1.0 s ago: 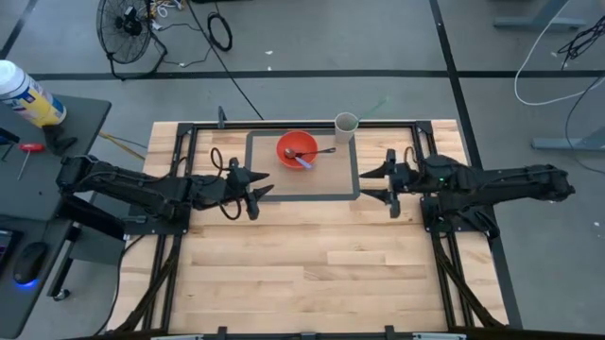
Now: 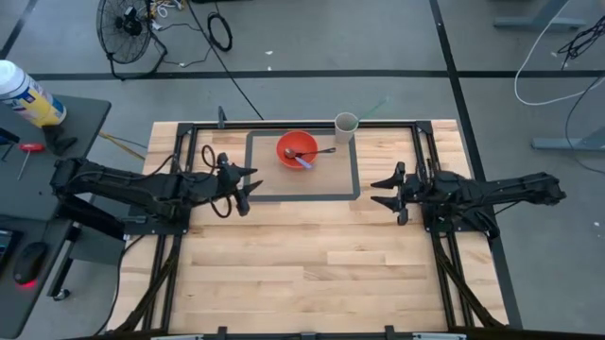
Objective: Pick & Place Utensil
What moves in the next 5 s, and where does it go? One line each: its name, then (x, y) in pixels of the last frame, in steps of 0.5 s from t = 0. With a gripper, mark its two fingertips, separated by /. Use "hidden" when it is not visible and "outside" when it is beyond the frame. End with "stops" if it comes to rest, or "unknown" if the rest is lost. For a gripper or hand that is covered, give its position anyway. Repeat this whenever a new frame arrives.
robot's left gripper: (258, 171)/(262, 181) (260, 173)/(264, 184) (254, 177)/(257, 187) (239, 178)/(241, 189) (235, 181)/(237, 191) stops
robot's right gripper: (371, 197)/(370, 186) (371, 209)/(369, 197) (378, 210)/(375, 199) (385, 211)/(381, 199) (379, 206)/(378, 194) (381, 211)/(378, 199) (378, 206)/(376, 194) stops

